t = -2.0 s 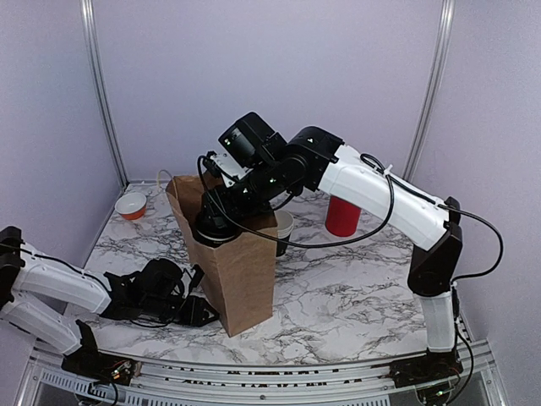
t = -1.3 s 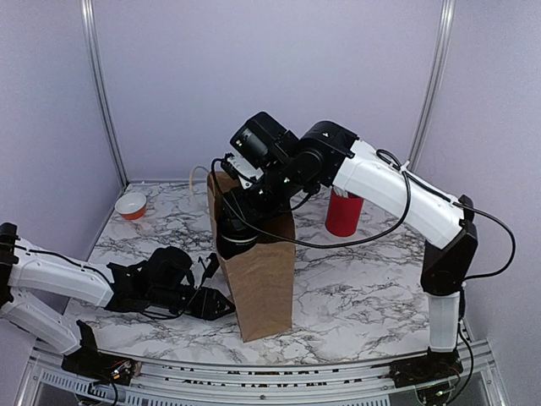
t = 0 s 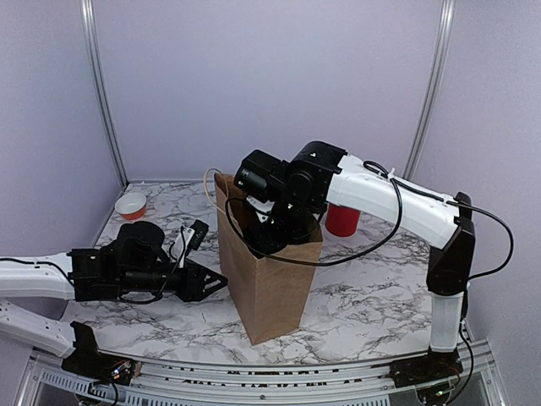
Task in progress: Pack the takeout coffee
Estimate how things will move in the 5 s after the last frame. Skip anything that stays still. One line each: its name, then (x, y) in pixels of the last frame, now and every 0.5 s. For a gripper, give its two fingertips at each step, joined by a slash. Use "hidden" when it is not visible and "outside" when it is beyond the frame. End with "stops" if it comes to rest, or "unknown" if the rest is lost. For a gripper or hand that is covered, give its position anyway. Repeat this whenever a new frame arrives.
brown paper bag: (266, 258) (266, 258) (270, 258) (272, 257) (271, 258) (270, 259) (272, 259) (279, 262) stops
robot's left gripper: (217, 277)/(226, 281) (178, 228)/(189, 229) (164, 225)/(176, 226) stops
robot's right gripper: (253, 260)/(279, 251) (253, 259)/(280, 250) (260, 273)/(286, 264) (261, 276)/(286, 267) (259, 275)/(284, 266) (255, 267)/(281, 257) (261, 286)/(286, 276) (260, 295)/(285, 286) stops

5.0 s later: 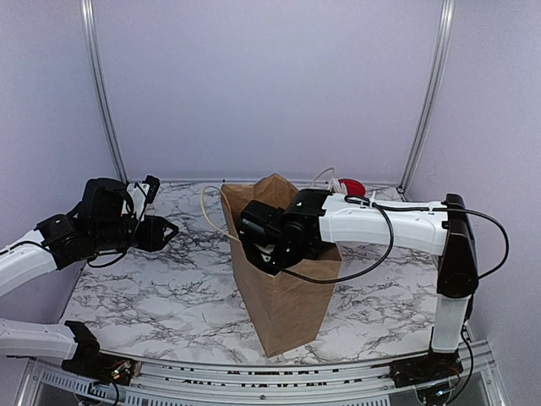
robot's left gripper: (165, 228)/(177, 230) (165, 228)/(177, 230) (165, 228)/(177, 230) (165, 228)/(177, 230) (165, 228)/(177, 230) (166, 229)/(177, 230) (166, 229)/(178, 231) (166, 229)/(178, 230) (167, 220)/(179, 221) (162, 196)/(176, 195) (147, 184)/(178, 181)
robot's right gripper: (260, 297)/(285, 288) (261, 299)/(285, 290) (259, 288)/(286, 278) (259, 287)/(291, 274) (254, 270)/(287, 258) (253, 259)/(287, 247) (249, 237)/(284, 225) (246, 217)/(281, 206) (242, 180)/(279, 169) (248, 118)/(285, 114) (339, 122)/(368, 126)

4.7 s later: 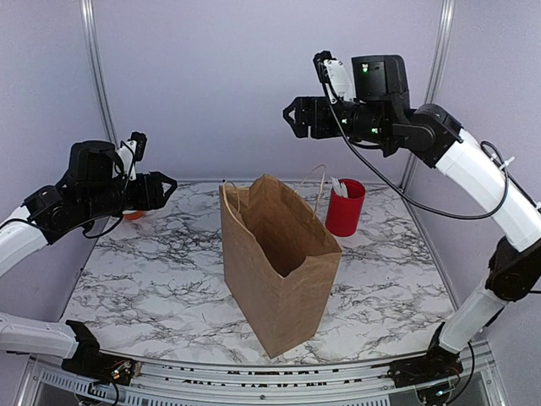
robot's left gripper: (155, 185)/(176, 184) (146, 185)/(178, 181) (141, 190)/(172, 185) (137, 193)/(168, 184) (138, 195)/(168, 186) (138, 196)/(168, 187) (139, 196)/(169, 188) (140, 197)/(170, 188) (142, 196)/(172, 188) stops
robot's right gripper: (286, 113)/(320, 112) (352, 153)/(377, 157) (347, 172)/(364, 176) (343, 179)/(355, 181) (337, 181)/(348, 183) (342, 182)/(352, 183) (348, 181)/(358, 182) (354, 181)/(364, 183) (358, 182)/(369, 184) (362, 177)/(373, 179) (350, 186)/(362, 187)

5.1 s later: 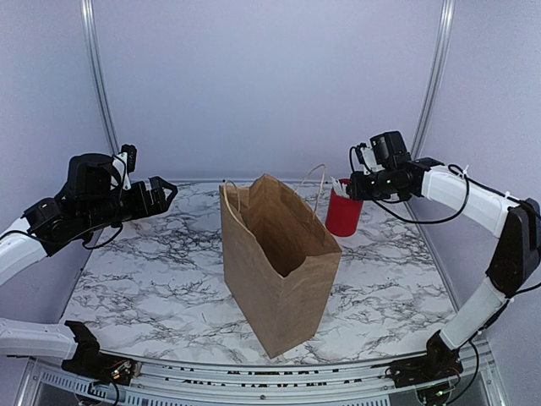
white wrapped straw: (345, 206) (345, 206) (345, 206) (346, 205) (351, 199) (357, 174) (385, 153) (347, 267) (345, 277) stops
robot's left gripper: (146, 198)/(176, 189) (146, 198)/(176, 189) (146, 198)/(176, 189) (146, 198)/(176, 189) (146, 198)/(176, 189) (148, 198)/(177, 189) (154, 197)/(183, 188) (159, 198)/(188, 189) (161, 199)/(189, 190) (159, 199)/(188, 191) (149, 198)/(179, 191)
robot's right gripper: (346, 190)/(358, 191) (348, 188)/(358, 188) (348, 187)/(357, 187) (352, 183)/(354, 183) (358, 173)/(358, 173) (374, 143)/(374, 143) (403, 96)/(405, 96) (384, 97)/(385, 98) (372, 195)/(379, 196) (363, 253)/(369, 255) (361, 257)/(367, 260)

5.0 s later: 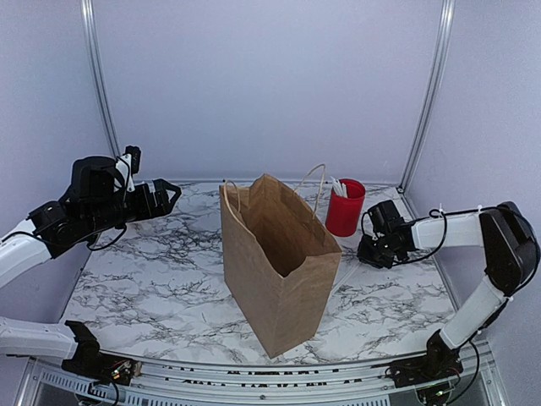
white wrapped straw: (343, 279) (340, 279) (341, 277) (338, 280) (339, 278) (348, 278) (352, 282) (353, 284) (353, 284) (353, 284) (359, 282)
robot's right gripper: (361, 257)/(367, 259) (355, 255)/(363, 258) (354, 244)/(362, 247) (350, 254)/(360, 257) (349, 250)/(357, 251) (350, 249)/(351, 249) (356, 249)/(356, 249) (367, 220)/(367, 221) (356, 252)/(364, 253) (352, 250)/(360, 251) (350, 250)/(356, 251)

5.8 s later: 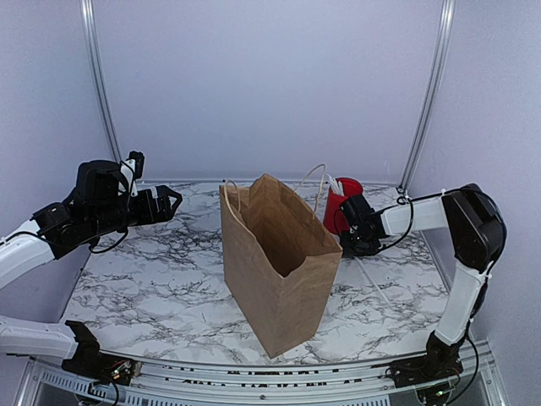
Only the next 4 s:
white wrapped straw: (369, 277) (372, 273) (370, 240) (369, 210) (379, 224) (388, 237) (391, 229) (393, 220) (395, 211)
robot's right gripper: (351, 251)/(351, 251) (360, 233)/(360, 233) (373, 198)/(373, 198) (386, 135)/(386, 135) (392, 190)/(399, 192) (384, 238)/(395, 242) (384, 238)/(391, 240) (390, 240)/(391, 241) (394, 205)/(394, 205)

